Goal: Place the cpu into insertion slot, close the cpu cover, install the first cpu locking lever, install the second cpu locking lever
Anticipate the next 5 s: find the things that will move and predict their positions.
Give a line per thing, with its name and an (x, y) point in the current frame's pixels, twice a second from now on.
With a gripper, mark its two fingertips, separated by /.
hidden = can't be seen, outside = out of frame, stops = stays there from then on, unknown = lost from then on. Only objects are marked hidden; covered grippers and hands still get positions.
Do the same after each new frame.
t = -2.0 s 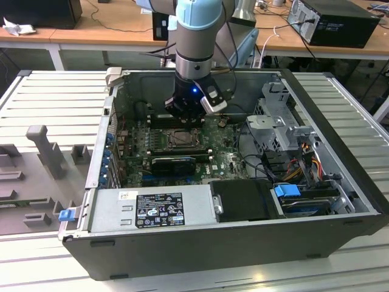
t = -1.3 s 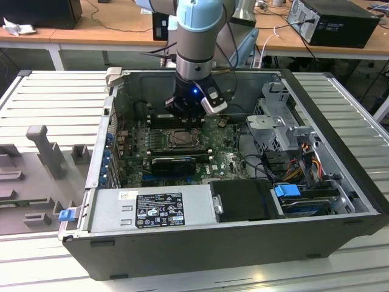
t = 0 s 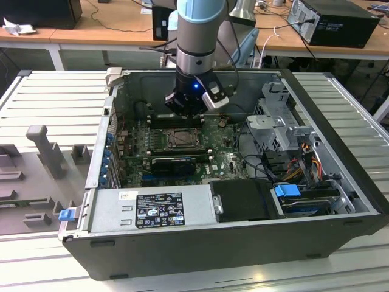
gripper: (188, 126)/(188, 126) (188, 126)/(188, 126) (189, 127)/(188, 127) (189, 127)/(188, 127) (189, 128)/(189, 128) (189, 128)/(189, 128) (189, 128)/(189, 128) (189, 129)/(189, 129) (190, 128)/(189, 128) (190, 131)/(190, 131) (191, 137)/(191, 137)

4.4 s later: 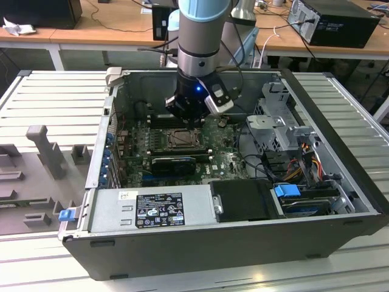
gripper: (190, 130)/(190, 130) (191, 136)/(191, 136) (191, 139)/(191, 139) (192, 138)/(191, 138) (192, 141)/(192, 141) (192, 141)/(191, 141) (190, 142)/(189, 142) (179, 143)/(178, 143) (176, 145)/(175, 145) (172, 147)/(171, 147) (170, 147)/(169, 147)

